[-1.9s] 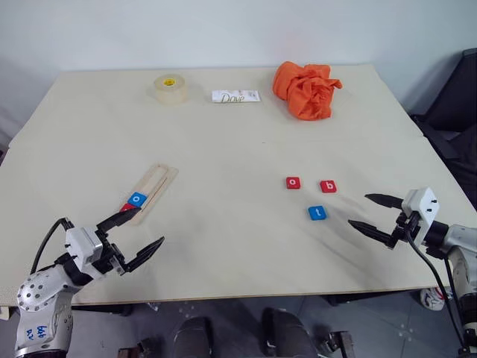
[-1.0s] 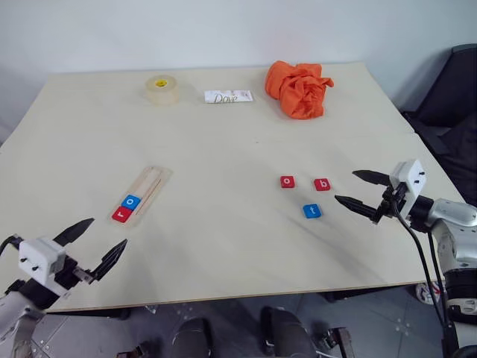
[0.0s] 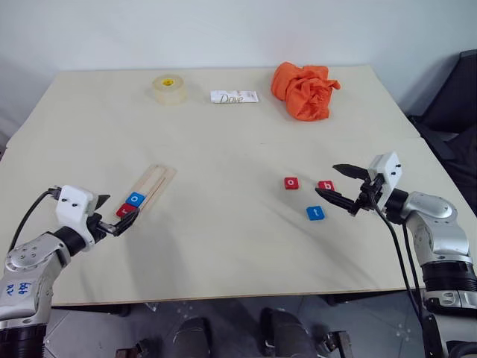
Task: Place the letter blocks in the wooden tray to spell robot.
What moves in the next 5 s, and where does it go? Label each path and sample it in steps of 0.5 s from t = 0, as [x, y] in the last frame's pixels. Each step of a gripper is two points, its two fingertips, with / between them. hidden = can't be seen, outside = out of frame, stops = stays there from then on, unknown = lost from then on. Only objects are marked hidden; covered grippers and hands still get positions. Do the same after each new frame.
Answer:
wooden tray: [146, 195] [147, 195] [146, 195] [147, 196] [187, 206] [238, 216] [245, 229] [245, 234] stops
red letter r block: [126, 211] [127, 211] [126, 212] [127, 214] [162, 216] [206, 218] [214, 226] [215, 229] stops
blue letter o block: [135, 199] [136, 199] [135, 200] [136, 202] [174, 208] [222, 216] [230, 226] [230, 230] stops
left gripper: [110, 195]/[139, 208] [120, 195]/[146, 207] [124, 198]/[150, 210] [125, 202]/[148, 213] [166, 204]/[180, 223] [218, 205]/[221, 234] [227, 213]/[227, 244] [215, 200]/[218, 236] [197, 197]/[201, 236] [195, 205]/[198, 245] [193, 213]/[194, 253]
right gripper: [332, 166]/[315, 189] [335, 171]/[317, 194] [336, 171]/[318, 194] [336, 169]/[319, 192] [340, 184]/[326, 211] [344, 204]/[334, 234] [343, 201]/[334, 232] [349, 190]/[334, 217] [354, 182]/[332, 201] [344, 181]/[322, 194] [334, 180]/[311, 188]

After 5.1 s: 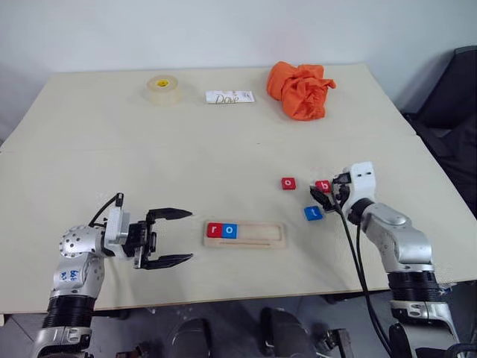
red letter b block: [323, 186] [328, 179] [338, 211] [337, 225] [337, 226] [338, 225] [339, 225] [329, 218] [302, 214] [274, 224] [247, 228]
left gripper: [192, 214]/[193, 255] [188, 211]/[189, 252] [181, 207]/[185, 245] [183, 208]/[186, 247] [183, 208]/[186, 247] [182, 216]/[186, 256] [181, 223]/[185, 266] [182, 222]/[186, 264] [185, 217]/[188, 259] [185, 220]/[189, 261] [185, 222]/[189, 263]
right gripper: [332, 180]/[309, 186] [336, 177]/[318, 180] [347, 211]/[330, 212] [345, 224]/[328, 225] [341, 200]/[313, 218] [337, 207]/[321, 224] [333, 214]/[329, 230] [321, 210]/[321, 226] [294, 206]/[293, 223] [267, 216]/[265, 233] [241, 219]/[238, 237]

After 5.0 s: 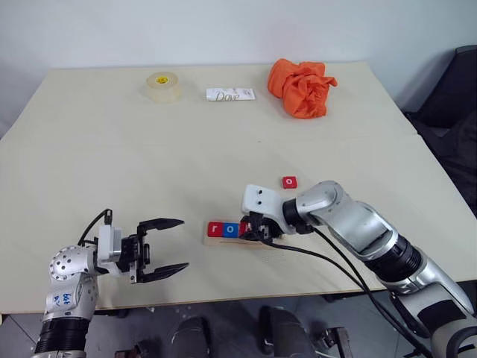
wooden tray: [245, 233] [245, 233] [245, 233] [245, 233] [244, 233] [256, 234] [254, 234] [254, 234] [255, 234] [252, 233] [249, 234]
red letter r block: [215, 229] [215, 229] [214, 229] [215, 229] [214, 230] [226, 227] [224, 227] [224, 227] [224, 228] [221, 227] [220, 228]
blue letter o block: [231, 230] [230, 230] [230, 230] [230, 230] [230, 230] [241, 229] [239, 229] [238, 229] [239, 230] [237, 229] [234, 229]
red letter o block: [289, 182] [289, 182] [289, 182] hidden [288, 182] [303, 186] [301, 186] stops
blue letter t block: hidden hidden hidden [314, 213] [313, 212] [326, 218] [325, 217] [324, 217] [325, 218] hidden hidden
left gripper: [185, 222]/[189, 263] [184, 220]/[189, 262] [184, 219]/[189, 260] [183, 217]/[189, 257] [176, 211]/[183, 249] [172, 207]/[180, 245] [168, 204]/[176, 241] [168, 203]/[176, 239] [176, 204]/[182, 243] [180, 213]/[186, 253] [180, 214]/[188, 253]
right gripper: [241, 219]/[238, 237] [239, 214]/[236, 238] [237, 208]/[234, 240] [250, 177]/[239, 208] [297, 178]/[279, 201] [335, 195]/[313, 214] [367, 201]/[343, 217] [365, 198]/[341, 214] [321, 177]/[294, 188] [306, 177]/[282, 188] [307, 179]/[292, 183]

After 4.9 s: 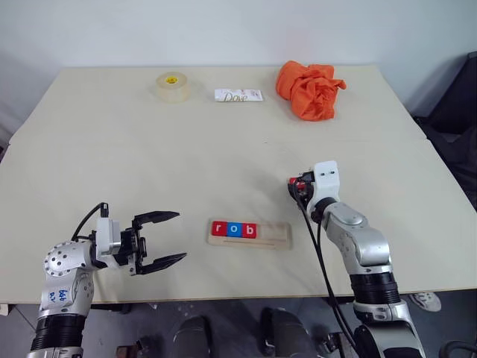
red letter o block: [297, 183] [316, 177] [330, 234] [331, 235] [331, 235] [329, 234] [331, 235] [330, 234] [329, 235] [323, 235] [314, 227]
left gripper: [180, 214]/[187, 254] [183, 213]/[190, 252] [187, 205]/[192, 244] [187, 211]/[192, 250] [188, 213]/[193, 252] [189, 217]/[194, 257] [183, 227]/[190, 268] [180, 227]/[188, 268] [180, 226]/[188, 267] [179, 225]/[188, 265] [180, 222]/[189, 261]
right gripper: [303, 179]/[288, 184] [324, 177]/[308, 180] [338, 231]/[322, 237] [339, 226]/[316, 234] [339, 214]/[313, 230] [331, 210]/[320, 240] [323, 216]/[323, 250] [323, 220]/[326, 254] [326, 223]/[329, 253] [322, 226]/[323, 243] [313, 219]/[312, 236]

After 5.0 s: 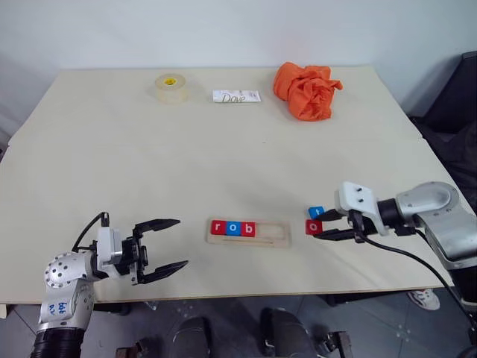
red letter o block: [314, 227] [274, 225] [265, 226] [264, 227] [263, 230] [264, 231] stops
blue letter t block: [317, 213] hidden hidden hidden hidden hidden [323, 216] [323, 216] [323, 214] [321, 214] [325, 225]
left gripper: [180, 222]/[189, 261] [181, 219]/[190, 258] [181, 221]/[190, 261] [180, 222]/[189, 262] [180, 220]/[189, 259] [180, 214]/[190, 254] [182, 209]/[190, 247] [185, 204]/[192, 242] [187, 206]/[193, 245] [188, 207]/[194, 246] [192, 204]/[197, 242]
right gripper: [313, 219]/[312, 236] [273, 216]/[272, 233] [265, 218]/[264, 235] [264, 218]/[262, 236] [260, 217]/[261, 245] [276, 214]/[273, 246] [342, 217]/[329, 244] [345, 208]/[323, 225] [336, 207]/[314, 216] [329, 211]/[313, 216] [333, 222]/[317, 225]

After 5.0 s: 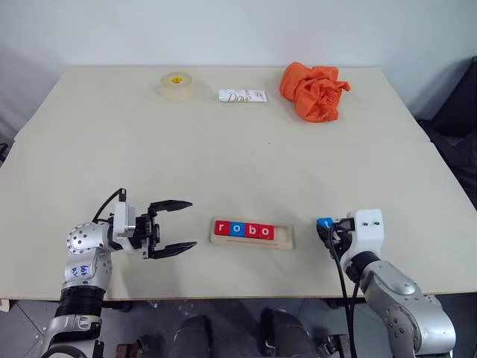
blue letter t block: [325, 225] [326, 227] [319, 221] [312, 215] [297, 214] [283, 232] stops
left gripper: [192, 204]/[197, 242] [192, 206]/[196, 245] [190, 209]/[195, 248] [189, 213]/[195, 252] [187, 214]/[195, 253] [187, 214]/[195, 252] [186, 215]/[195, 254] [186, 214]/[195, 253] [186, 213]/[195, 252] [186, 210]/[195, 248] [188, 208]/[197, 246]
right gripper: [333, 222]/[317, 225] [336, 210]/[312, 225] [325, 207]/[309, 223] [314, 204]/[307, 221] [297, 206]/[297, 223] [282, 224]/[282, 240] [281, 222]/[281, 239] [279, 222]/[279, 238] [282, 222]/[282, 238] [281, 217]/[281, 246] [294, 228]/[293, 244]

